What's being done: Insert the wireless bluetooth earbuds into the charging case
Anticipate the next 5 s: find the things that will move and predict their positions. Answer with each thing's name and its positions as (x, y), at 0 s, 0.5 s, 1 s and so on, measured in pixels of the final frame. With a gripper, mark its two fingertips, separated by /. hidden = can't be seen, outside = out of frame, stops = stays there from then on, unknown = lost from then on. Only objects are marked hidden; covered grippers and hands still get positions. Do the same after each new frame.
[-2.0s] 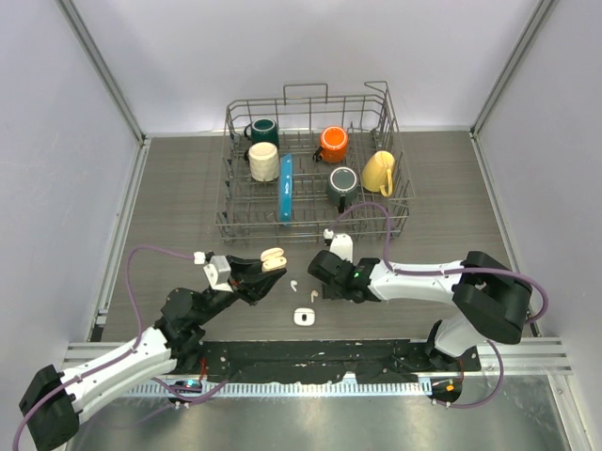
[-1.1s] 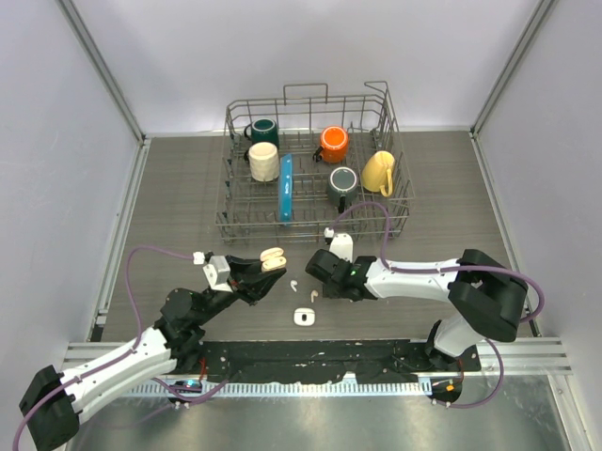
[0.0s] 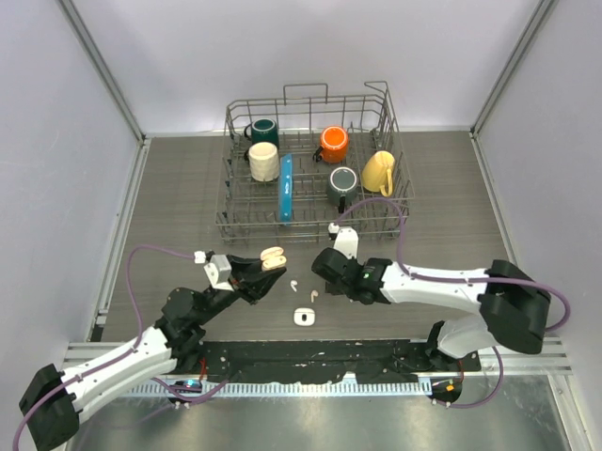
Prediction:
beige earbud: hidden (316, 255) (310, 248) (297, 246) (288, 252) stops
robot's right gripper: (329, 281)/(335, 281) (317, 263)/(324, 261) (311, 246)/(318, 244) (292, 247)/(298, 244) (287, 252)/(294, 249) (288, 252)/(295, 249) (291, 251)/(298, 248) (290, 253)/(297, 249) (288, 256)/(294, 253) (285, 258)/(294, 253) (286, 243)/(313, 235)

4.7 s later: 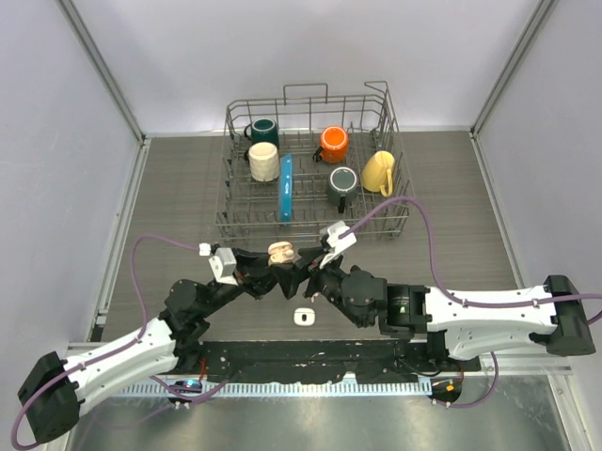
beige charging case: (281, 253) (280, 252) (278, 252) (278, 252) (278, 252) (278, 252) (278, 251) (278, 251) (275, 250) (269, 251) (262, 252)
beige earbud: (286, 253) (284, 252) (283, 252) hidden hidden hidden hidden hidden hidden (274, 250) (268, 251)
robot's left gripper: (287, 254)/(291, 261) (285, 253)/(290, 261) (285, 252)/(290, 260) (285, 252)/(290, 260) (286, 253)/(290, 261) (286, 252)/(290, 260) (288, 253)/(292, 261) (287, 252)/(291, 260) (284, 250)/(289, 258) (278, 251)/(283, 259) (271, 252)/(276, 260)
robot's right gripper: (273, 264)/(299, 249) (298, 227)/(320, 226) (288, 252)/(303, 251) (287, 253)/(299, 252) (281, 253)/(294, 253) (278, 252)/(290, 254) (275, 255)/(282, 257) (268, 257)/(276, 260) (269, 263)/(280, 264) (302, 247)/(314, 246) (320, 270)/(332, 272)

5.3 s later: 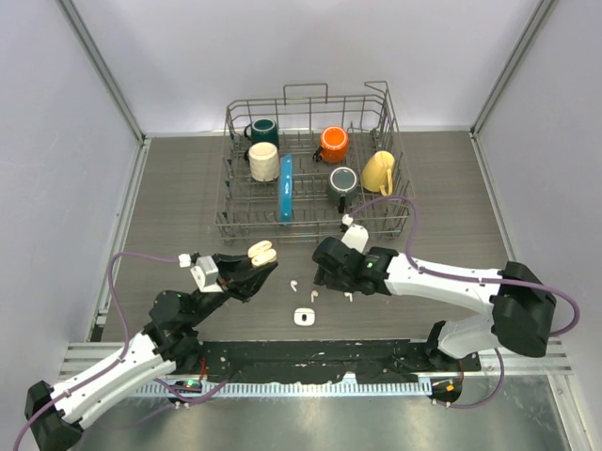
beige earbud: (314, 296) (314, 296) (314, 296) (314, 296) (314, 296) (314, 296) (314, 296) (313, 296) (313, 296) (313, 294) (314, 276)
robot's right gripper: (317, 278)/(334, 282) (313, 283)/(330, 291) (314, 288)/(327, 294) (312, 286)/(322, 291) (310, 286)/(320, 290) (312, 288)/(321, 293) (313, 290)/(323, 294) (311, 290)/(321, 294) (312, 291)/(320, 294) (313, 291)/(319, 293) (314, 277)/(320, 280)

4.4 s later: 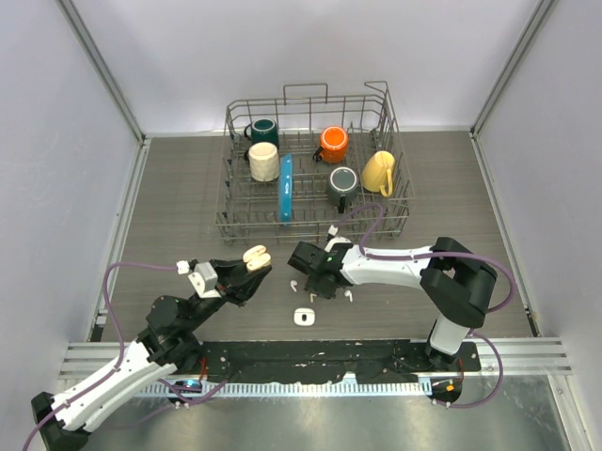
beige charging case: (257, 257) (260, 257) (263, 256) (269, 255) (275, 255) stops
beige earbud: (262, 256) (266, 256) (269, 256) (275, 254) (280, 254) hidden hidden hidden hidden hidden (278, 252)
beige earbud: (312, 296) (314, 278) (316, 261) (300, 254) (284, 250) (276, 253) (271, 255) (270, 256) hidden hidden (269, 255)
robot's left gripper: (265, 258)/(271, 265) (266, 258)/(272, 265) (271, 257)/(277, 264) (279, 257)/(284, 264) stops
robot's right gripper: (313, 291)/(319, 293) (314, 281)/(320, 284) (318, 252)/(323, 254) (307, 235)/(312, 236) (285, 243)/(291, 241) (277, 247)/(282, 245) (273, 251)/(278, 249) (272, 252)/(277, 250) (272, 254)/(277, 252) (271, 257)/(277, 255) (263, 262)/(281, 254)

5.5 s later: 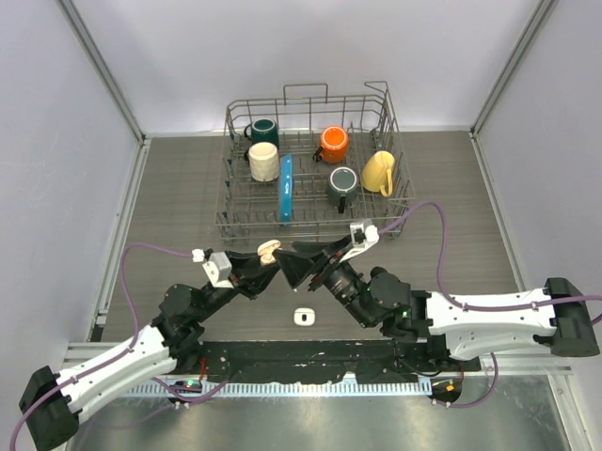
beige charging case: (269, 252) (273, 255) (282, 258) (286, 260) (289, 261) (291, 263) (292, 264) (291, 265) (278, 268) (265, 271) (257, 278)
beige earbud: hidden (278, 255) (287, 258) (290, 260) (294, 261) hidden hidden hidden hidden hidden hidden
beige earbud: (265, 256) (269, 257) (278, 260) (281, 261) (285, 263) hidden hidden hidden hidden hidden hidden
robot's left gripper: (279, 253)/(284, 260) (281, 256)/(286, 263) (288, 260)/(293, 268) (293, 260)/(297, 269) (296, 263)/(299, 272) (298, 265)/(301, 274) (298, 266)/(301, 275) (296, 262)/(300, 270) (291, 258)/(295, 266) (270, 261)/(275, 261) (261, 282)/(265, 279)
robot's right gripper: (274, 251)/(293, 242) (315, 220)/(344, 226) (316, 223)/(342, 225) (301, 230)/(329, 228) (298, 234)/(328, 234) (289, 239)/(318, 238) (286, 247)/(313, 246) (284, 249)/(310, 247) (293, 247)/(321, 244) (323, 242)/(352, 246) (320, 246)/(349, 250)

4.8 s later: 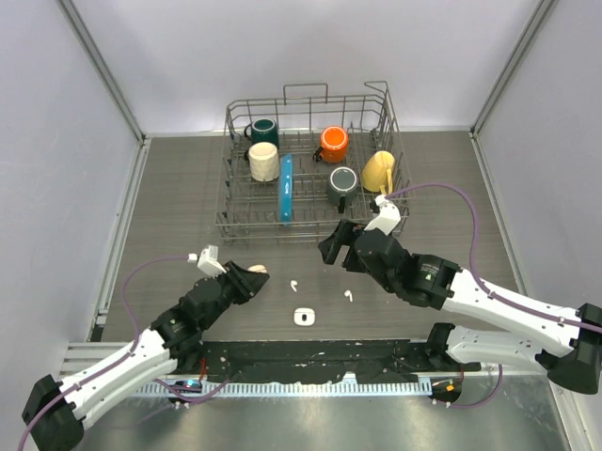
beige charging case: (257, 272) (260, 284) (264, 287) stops
white charging case: (304, 317) (304, 317) (304, 317) (304, 317) (304, 317) (304, 317) (304, 317) (304, 317) (304, 317) (303, 311) (303, 303)
robot's left gripper: (262, 277)/(267, 274) (263, 289)/(269, 286) (263, 291)/(274, 285) (246, 296)/(267, 281) (235, 286)/(260, 275) (239, 275)/(264, 271) (242, 274)/(266, 272) (251, 280)/(276, 280) (253, 275)/(277, 276) stops
robot's right gripper: (321, 245)/(350, 249) (319, 247)/(348, 251) (317, 249)/(347, 253) (317, 250)/(346, 253) (308, 286)/(334, 275) (308, 318)/(324, 292) (303, 332)/(311, 305) (306, 328)/(314, 302) (303, 331)/(310, 305) (303, 325)/(307, 309) (303, 322)/(308, 306)

